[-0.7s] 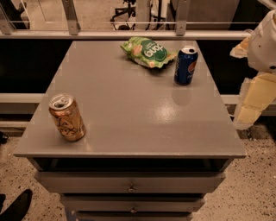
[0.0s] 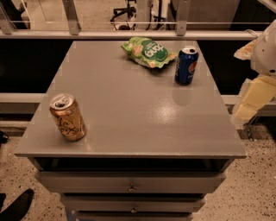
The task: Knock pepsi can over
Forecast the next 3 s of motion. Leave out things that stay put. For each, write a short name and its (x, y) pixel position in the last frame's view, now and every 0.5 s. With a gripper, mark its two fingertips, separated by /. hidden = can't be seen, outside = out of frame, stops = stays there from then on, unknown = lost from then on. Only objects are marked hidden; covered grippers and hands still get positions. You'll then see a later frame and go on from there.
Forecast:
blue pepsi can: (186, 66) (186, 66) (186, 66) (186, 66) (185, 66) (164, 75) (142, 84)
robot gripper: (235, 122)/(235, 55) (220, 106)/(231, 51) (204, 90)/(226, 48) (189, 84)/(211, 49) (174, 81)/(195, 50) (149, 82)/(166, 50) (123, 83)/(138, 50)

